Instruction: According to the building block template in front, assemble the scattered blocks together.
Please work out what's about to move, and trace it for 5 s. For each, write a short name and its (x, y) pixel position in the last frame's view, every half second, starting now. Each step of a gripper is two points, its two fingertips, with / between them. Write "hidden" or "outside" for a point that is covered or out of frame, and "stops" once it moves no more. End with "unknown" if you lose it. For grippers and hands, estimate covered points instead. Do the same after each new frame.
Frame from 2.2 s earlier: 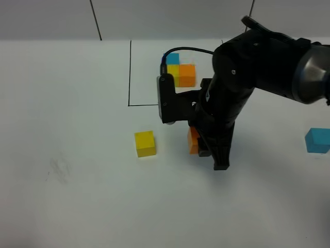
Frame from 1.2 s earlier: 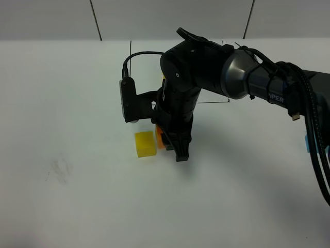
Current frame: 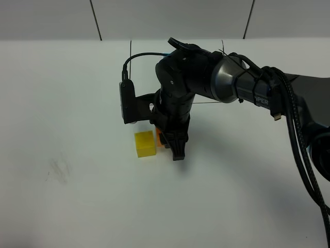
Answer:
orange cube: (166, 134) (166, 133) (166, 133) (166, 133) (162, 136) (162, 137) (161, 140) stops
black robot gripper: (169, 146)/(167, 127) (169, 146)/(166, 126) (170, 146)/(166, 126) (170, 146)/(166, 126) (167, 146)/(162, 127) (166, 147)/(162, 128) (165, 151)/(161, 132) (165, 153)/(161, 134) (165, 153)/(160, 134) (165, 155)/(160, 130) (165, 155)/(159, 124)

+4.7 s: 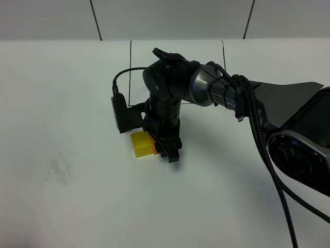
black robot gripper: (165, 156)/(159, 128) (166, 155)/(159, 122) (173, 138)/(169, 105) (188, 110)/(189, 82) (222, 97)/(229, 72) (275, 110)/(289, 86) (310, 135)/(324, 114) (316, 145)/(329, 131) (315, 145)/(329, 138) (312, 144)/(329, 138) (309, 146)/(329, 140)

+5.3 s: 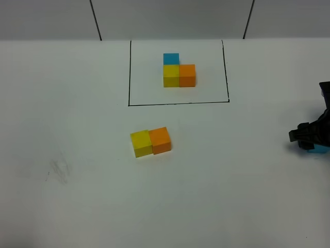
blue cube: (318, 141) (320, 139) (314, 116) (287, 77) (222, 86) (160, 118) (149, 104) (137, 92) (131, 97) (124, 102) (134, 105)
black robot gripper: (306, 148)/(329, 143) (312, 147)/(329, 143) (307, 125)/(326, 119) (282, 86)/(300, 78) (219, 97)/(233, 83) (154, 128)/(168, 114) (142, 115)/(158, 104) (129, 103)/(147, 95) (123, 107)/(142, 99) (117, 110)/(136, 104) (124, 112)/(144, 108)

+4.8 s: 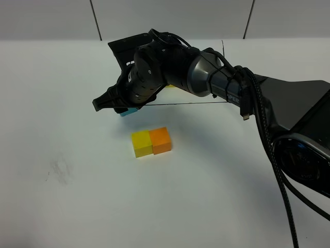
blue cube: (127, 104) (143, 107) (137, 111) (138, 115) (139, 120) (139, 123) (137, 126) (136, 133) (135, 135) (133, 133) (132, 132)
black robot gripper: (119, 112)/(138, 106) (132, 112)/(154, 110) (126, 116)/(147, 113) (127, 121)/(149, 117) (128, 125)/(150, 121) (127, 128)/(149, 124) (125, 131)/(147, 126) (125, 139)/(147, 133) (124, 141)/(146, 135) (122, 141)/(144, 134) (115, 142)/(149, 130)

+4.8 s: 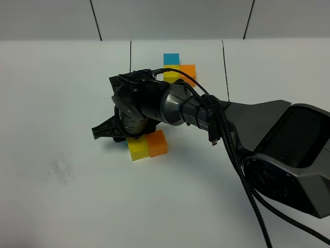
black robot gripper: (121, 141)/(143, 133) (109, 144)/(156, 128) (105, 143)/(157, 122) (122, 121)/(171, 102) (142, 96)/(186, 80) (163, 71)/(202, 57) (214, 99)/(252, 89) (268, 145)/(302, 137) (303, 201)/(318, 193) (329, 244)/(329, 236) (329, 238)/(329, 230)

